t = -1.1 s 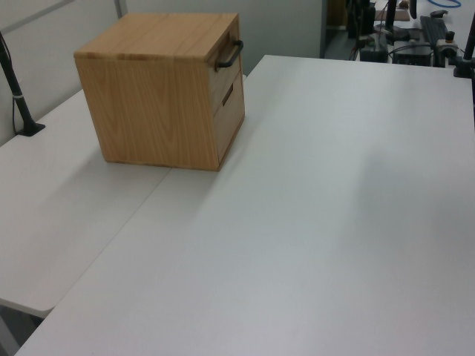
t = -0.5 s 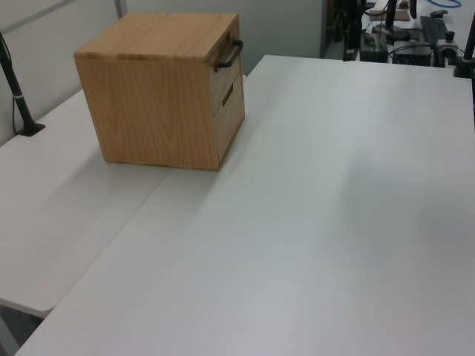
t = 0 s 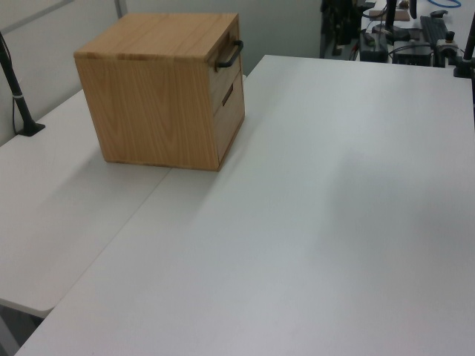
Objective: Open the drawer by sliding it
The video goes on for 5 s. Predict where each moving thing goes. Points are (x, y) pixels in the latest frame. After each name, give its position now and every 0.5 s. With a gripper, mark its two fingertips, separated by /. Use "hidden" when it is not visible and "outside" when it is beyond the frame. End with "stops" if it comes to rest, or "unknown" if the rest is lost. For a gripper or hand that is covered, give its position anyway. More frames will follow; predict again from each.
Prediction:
wooden drawer with black handle: (194, 67) (194, 67) (194, 67) (194, 67) (194, 67) (196, 67) (208, 68) (230, 73) (249, 77) (261, 79) (267, 81)
gripper: (325, 34)/(335, 55) (284, 27)/(296, 52) (251, 39)/(264, 65) (233, 54)/(242, 72) (225, 55)/(232, 70) (225, 59)/(229, 67) (238, 60)/(241, 67) (267, 69)/(270, 76) (286, 75)/(289, 83) (305, 77)/(309, 84) (312, 65)/(319, 83)

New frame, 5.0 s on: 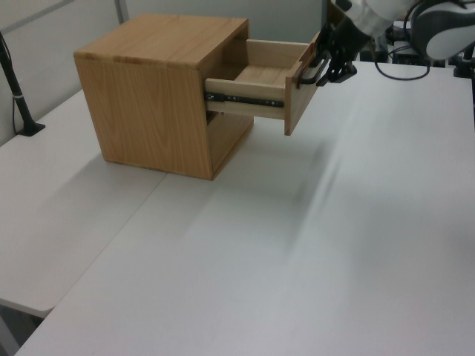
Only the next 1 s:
gripper: (311, 69)/(318, 85) (331, 40)/(337, 60) (382, 41)/(371, 54)

